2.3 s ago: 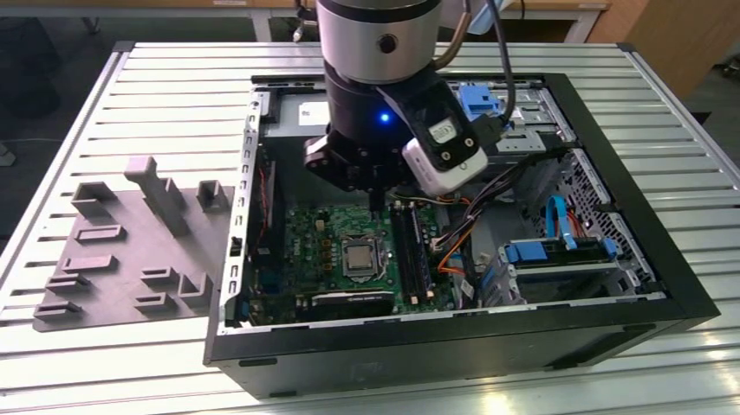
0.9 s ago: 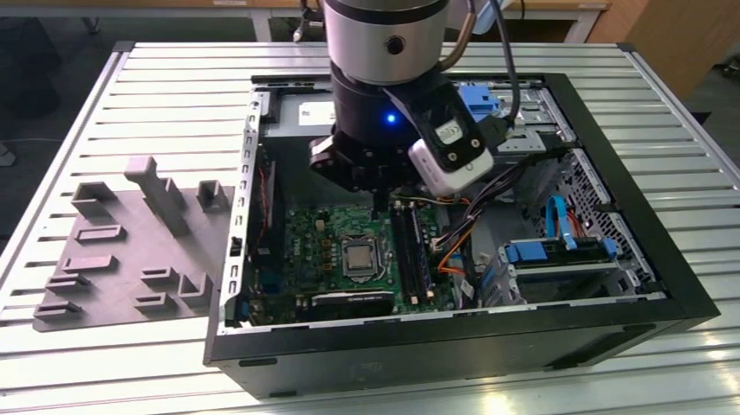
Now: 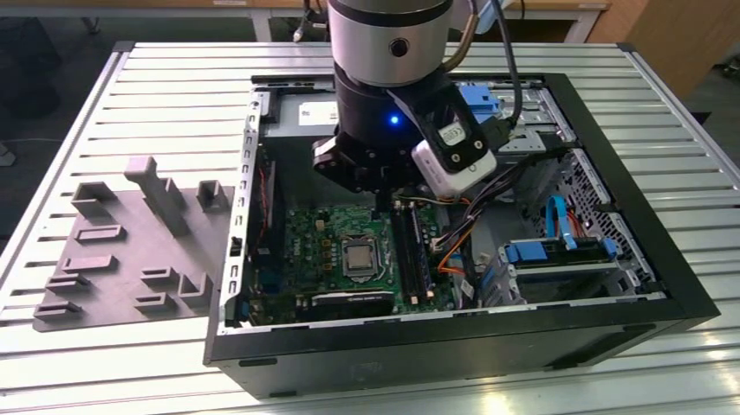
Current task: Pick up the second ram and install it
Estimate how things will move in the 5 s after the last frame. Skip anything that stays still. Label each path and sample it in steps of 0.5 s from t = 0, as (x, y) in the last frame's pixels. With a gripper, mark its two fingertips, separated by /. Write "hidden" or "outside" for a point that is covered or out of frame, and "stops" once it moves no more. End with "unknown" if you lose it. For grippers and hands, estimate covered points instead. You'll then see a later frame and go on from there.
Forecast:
gripper: (384, 206)/(383, 206) (384, 207)/(383, 207) (387, 208)/(386, 208) (391, 209)/(390, 209) (393, 210)/(392, 210) (395, 210)/(394, 211) (398, 211)/(396, 211) (400, 212)/(399, 212) stops

